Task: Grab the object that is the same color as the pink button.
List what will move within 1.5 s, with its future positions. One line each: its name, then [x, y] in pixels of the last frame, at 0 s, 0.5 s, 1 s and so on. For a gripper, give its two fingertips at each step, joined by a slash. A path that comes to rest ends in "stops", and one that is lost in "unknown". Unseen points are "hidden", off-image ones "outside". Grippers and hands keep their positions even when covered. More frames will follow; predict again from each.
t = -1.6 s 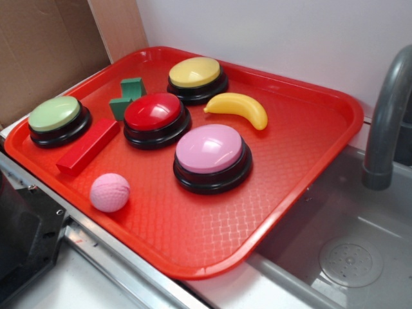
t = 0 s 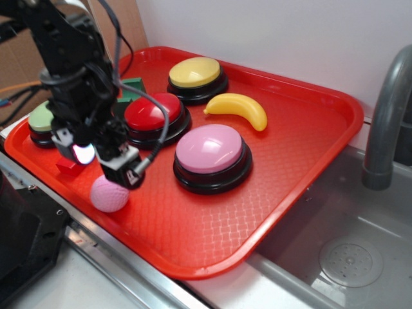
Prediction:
pink golf ball: [109, 192] [109, 193] [106, 165] [102, 81]
robot's right gripper: [93, 161]/[132, 177] [104, 190]/[144, 202] [106, 179]/[135, 187] [108, 73]/[134, 78]

